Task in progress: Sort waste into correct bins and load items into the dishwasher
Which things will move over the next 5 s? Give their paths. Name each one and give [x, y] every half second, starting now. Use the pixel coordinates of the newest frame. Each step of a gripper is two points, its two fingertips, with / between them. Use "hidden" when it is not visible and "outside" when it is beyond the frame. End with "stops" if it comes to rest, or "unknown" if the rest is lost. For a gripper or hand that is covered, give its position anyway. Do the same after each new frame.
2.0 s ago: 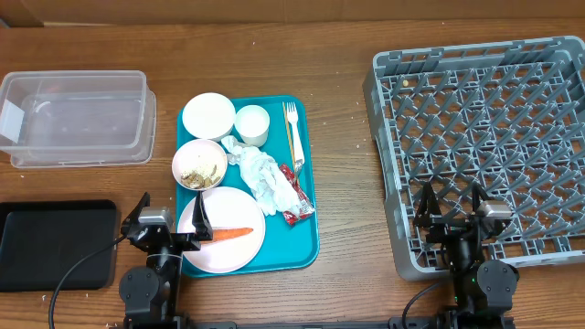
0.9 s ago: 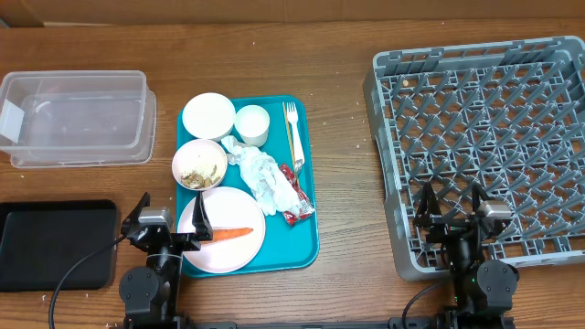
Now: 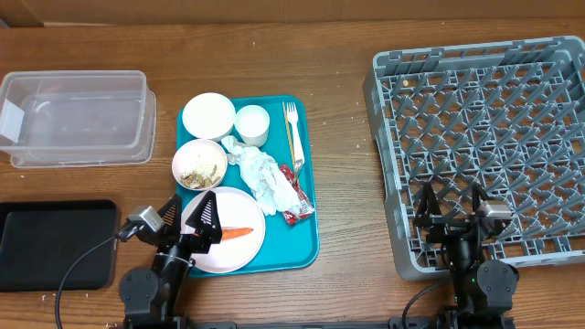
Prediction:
orange carrot: [222, 235] [222, 235] [222, 235] [222, 235] [222, 235] [222, 235] [222, 235] [222, 235] [221, 236] [202, 232] [158, 220]
robot's left gripper: [179, 196]/[211, 193] [196, 197]/[225, 199] [188, 203]/[224, 204] [198, 179]/[233, 171] [188, 248]/[218, 208] [198, 270]/[216, 222] [209, 260]/[220, 216] [215, 256]/[224, 224] [218, 243]/[221, 234] [219, 242]/[221, 236] [186, 223]/[188, 217]

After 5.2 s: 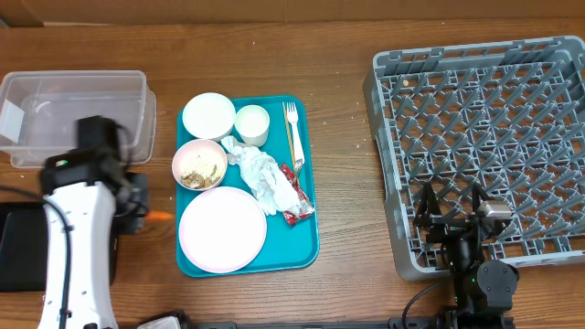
orange carrot: [140, 215] [57, 234] hidden [63, 280] stops
pink bowl: [199, 164] [199, 164] [199, 164] [199, 164] [199, 164] [199, 164] [198, 164] [197, 164] [126, 176] [79, 202] [72, 213]
rice and food scraps: [200, 171] [200, 171] [200, 171] [200, 171] [200, 171] [200, 171] [199, 171] [198, 171] [128, 184] [79, 217] [79, 237]
robot's left gripper: [135, 218]/[136, 211] [47, 242]/[47, 236] [29, 255]/[34, 208] [174, 149]/[217, 127] [204, 168]/[236, 164] [207, 165]/[229, 163] [224, 168]/[224, 168] [224, 164]/[224, 164] [167, 152]/[167, 152] [67, 184]/[67, 184] [58, 195]/[57, 195]

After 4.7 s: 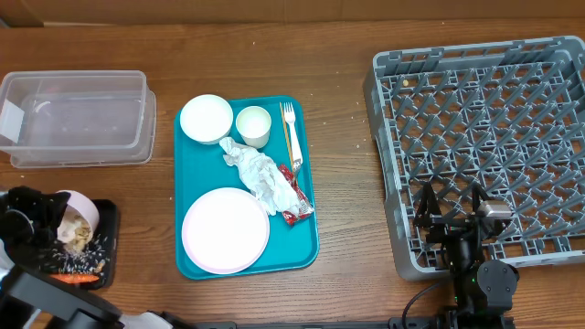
pink bowl: [76, 214] [68, 213] [59, 212] [47, 210] [41, 207] [46, 204] [119, 174] [178, 159] [193, 163] [196, 166] [197, 167]
rice and food scraps: [75, 234] [78, 240] [77, 246] [75, 249] stops
robot's left gripper: [68, 195]/[68, 195] [51, 196]/[51, 196] [39, 210]/[39, 209] [17, 207]/[17, 206] [10, 204]/[10, 204] [23, 203]/[23, 203] [131, 146]/[131, 146] [213, 149]/[213, 149] [212, 156]/[219, 153] [197, 143]/[216, 136] [197, 142]/[245, 127]

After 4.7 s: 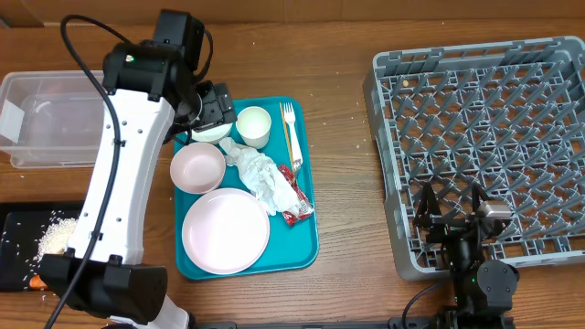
crumpled white napkin: [263, 177] [263, 177] [263, 177] [261, 178] [258, 177] [223, 154] [176, 137] [134, 134] [92, 130] [75, 129] [75, 129]
robot's left gripper: [177, 133]/[225, 116] [230, 151]/[275, 138] [259, 183]/[289, 171] [266, 189]/[277, 185] [266, 182]/[267, 182] [251, 160]/[251, 160] [106, 92]/[106, 92] [49, 113]/[68, 83] [177, 125]/[205, 105] [268, 183]/[301, 181] [263, 189]/[290, 188]

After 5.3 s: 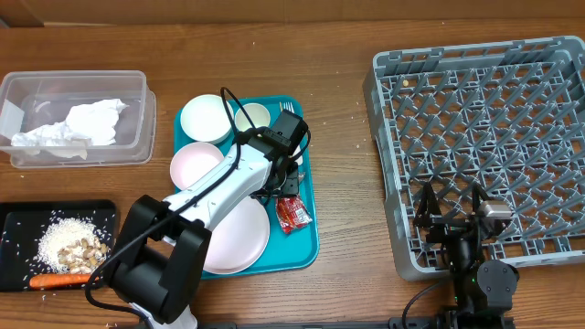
red foil wrapper: [291, 202] [292, 201] [277, 152] [119, 93] [105, 118] [112, 127] stops
robot's left gripper: [267, 190]/[288, 189] [277, 191]/[280, 191] [273, 156]/[273, 156] [63, 78]/[63, 78] [54, 99]/[82, 69] [77, 103]/[124, 63] [27, 151]/[58, 97] [31, 150]/[62, 97] stops
robot's right gripper: [428, 183]/[473, 185] [428, 183]/[473, 185] [428, 183]/[473, 185] [428, 183]/[473, 185] [428, 183]/[473, 185] [428, 183]/[473, 185] [406, 201]/[433, 178] [418, 187]/[448, 153] [268, 97]/[312, 72] [216, 138]/[254, 112] [252, 207]/[287, 185]

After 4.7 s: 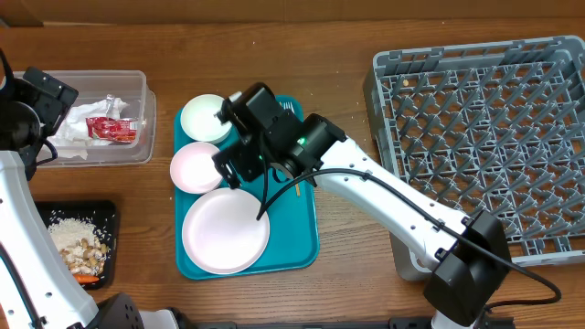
pink plate: [226, 230] [226, 230] [226, 230] [235, 225] [249, 215] [362, 144] [499, 58] [476, 99] hidden [456, 110] [456, 110]
robot's right gripper: [220, 169]/[258, 145] [251, 217]/[282, 205] [257, 224]/[279, 220] [266, 223]/[272, 223] [284, 218]/[284, 218] [390, 147]/[390, 147] [536, 86]/[536, 86] [525, 85]/[533, 87] [460, 34]/[515, 43] [359, 41]/[399, 41] [210, 156]/[241, 139]

